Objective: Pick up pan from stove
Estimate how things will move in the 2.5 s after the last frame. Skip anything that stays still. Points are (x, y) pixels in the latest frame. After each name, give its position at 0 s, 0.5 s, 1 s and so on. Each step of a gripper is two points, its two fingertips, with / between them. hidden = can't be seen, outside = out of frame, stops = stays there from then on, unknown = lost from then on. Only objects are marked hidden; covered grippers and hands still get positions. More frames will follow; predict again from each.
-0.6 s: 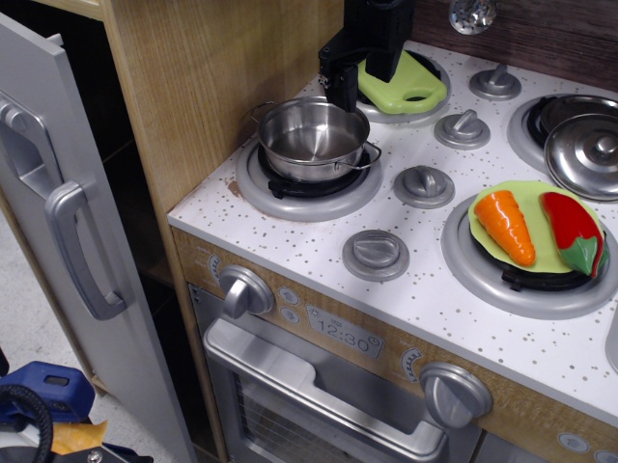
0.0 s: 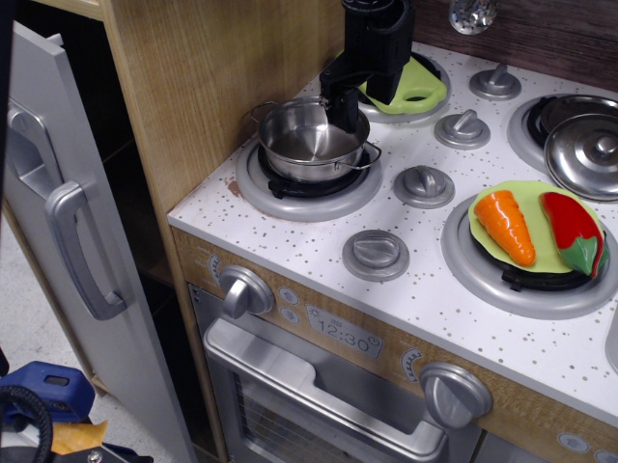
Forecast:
small steel pan: (314, 140) (314, 140) (314, 140) (308, 137) (313, 118) (318, 102)
black gripper: (347, 131)/(381, 102) (337, 143)/(371, 117) (333, 142)/(365, 120) (343, 134)/(354, 126) (349, 114)/(359, 106) (353, 97)/(364, 91)

